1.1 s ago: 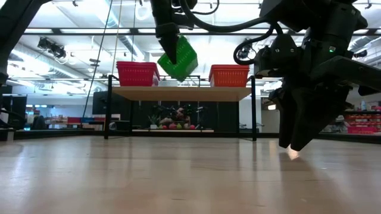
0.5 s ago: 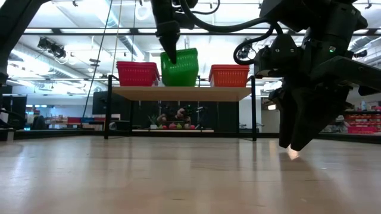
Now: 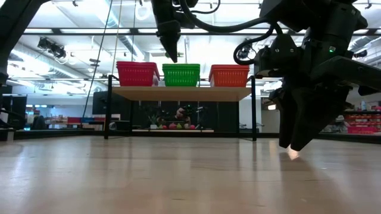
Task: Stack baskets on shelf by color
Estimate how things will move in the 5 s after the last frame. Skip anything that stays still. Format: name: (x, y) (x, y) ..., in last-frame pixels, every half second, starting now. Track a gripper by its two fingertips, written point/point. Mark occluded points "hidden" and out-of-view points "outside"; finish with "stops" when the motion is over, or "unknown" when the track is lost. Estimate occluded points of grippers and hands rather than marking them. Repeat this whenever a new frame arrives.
robot's left gripper: (175, 62)/(175, 62) (183, 41)/(183, 41) (174, 14)/(175, 12) (138, 26)/(138, 22) (104, 31)/(102, 27) (101, 50)/(98, 47) (102, 56)/(100, 53) stops
robot's right gripper: (294, 142)/(283, 140) (288, 117)/(279, 120) (264, 48)/(261, 57) (258, 37)/(256, 44) (287, 33)/(282, 44) (299, 38)/(291, 49) (300, 46)/(292, 55) (296, 47)/(289, 56) (296, 26)/(289, 35) (303, 36)/(296, 45) (306, 37)/(297, 46)

